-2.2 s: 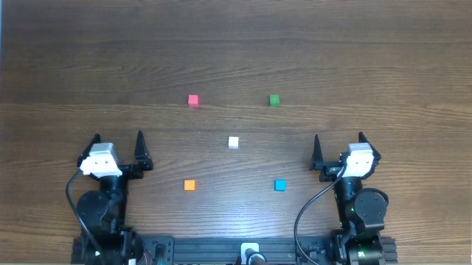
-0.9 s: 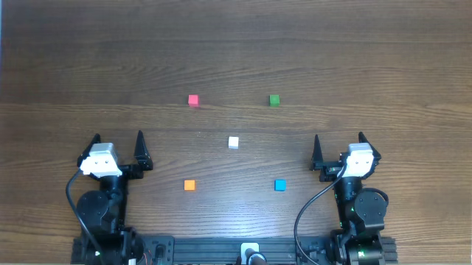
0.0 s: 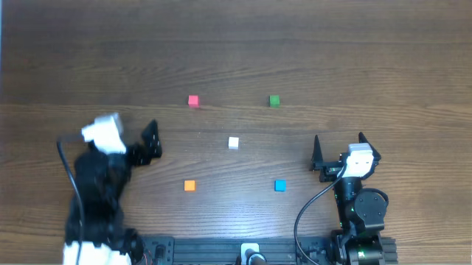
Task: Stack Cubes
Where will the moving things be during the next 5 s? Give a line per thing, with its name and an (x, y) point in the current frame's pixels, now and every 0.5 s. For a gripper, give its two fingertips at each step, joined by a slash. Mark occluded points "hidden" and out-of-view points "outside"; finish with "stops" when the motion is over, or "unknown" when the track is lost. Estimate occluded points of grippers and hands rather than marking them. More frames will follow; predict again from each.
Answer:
robot's left gripper: (120, 124)/(155, 120) (160, 76)/(195, 71) (184, 95)/(213, 93) (183, 100)/(209, 98) (188, 103)/(204, 102) (193, 103)/(200, 102) (201, 109)/(208, 109) (239, 131)/(247, 131) (233, 139)/(241, 139) stops

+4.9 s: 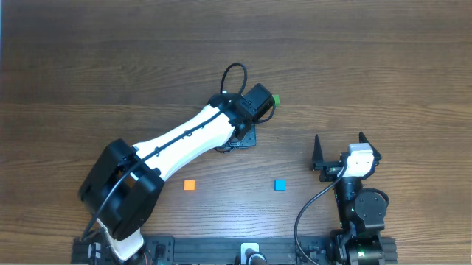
robot's left gripper: (231, 140)/(239, 140) (232, 140)/(239, 139) (230, 139)/(238, 139) (231, 141)/(238, 140) (219, 142)/(253, 139) (199, 135)/(238, 130) (177, 184)/(210, 181) (181, 187)/(208, 184) (183, 188)/(205, 185) (184, 189)/(202, 186) (189, 188)/(199, 186)

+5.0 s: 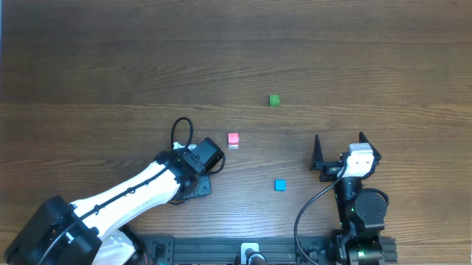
robot's left gripper: (189, 188)/(199, 186) (192, 183)/(200, 182) (224, 134)/(232, 132) (230, 135)/(238, 133) (231, 140)/(239, 139) stops

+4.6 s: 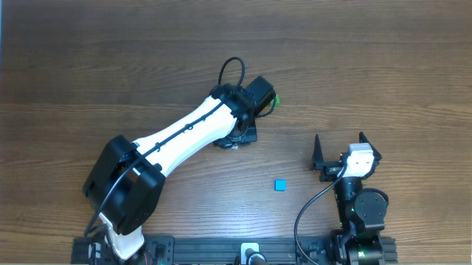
robot's left gripper: (232, 140)/(239, 139) (231, 140)/(239, 139) (223, 140)/(248, 138) (214, 100)/(253, 92) (81, 56)/(123, 34) (93, 111)/(130, 106) (91, 123)/(129, 121) (104, 132)/(139, 128) (108, 136)/(142, 131) stops

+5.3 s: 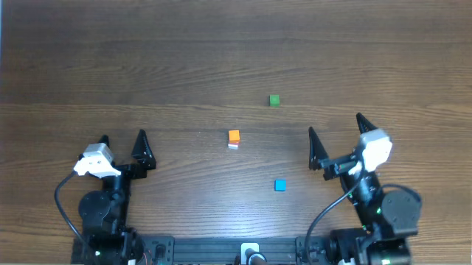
robot's right gripper: (312, 127)/(356, 115) (272, 94)/(310, 82) (255, 97)/(290, 94) (269, 101)/(301, 103) (263, 103)/(291, 102) (264, 103)/(284, 103) (265, 104)/(281, 103) (269, 104)/(276, 103) (272, 105)/(275, 104) (256, 108)/(260, 107) (234, 126)/(238, 125)

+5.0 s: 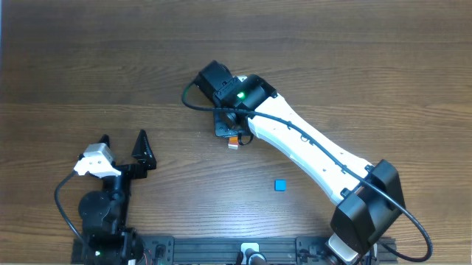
robot's right gripper: (234, 126)/(238, 125) (235, 134)/(240, 133) (232, 133)/(236, 132) (230, 135)/(234, 134) (225, 136)/(239, 135) (216, 139)/(251, 136) (224, 155)/(262, 147) (254, 182)/(289, 180) (261, 190)/(293, 189) (264, 187)/(288, 187) (267, 186)/(285, 186)

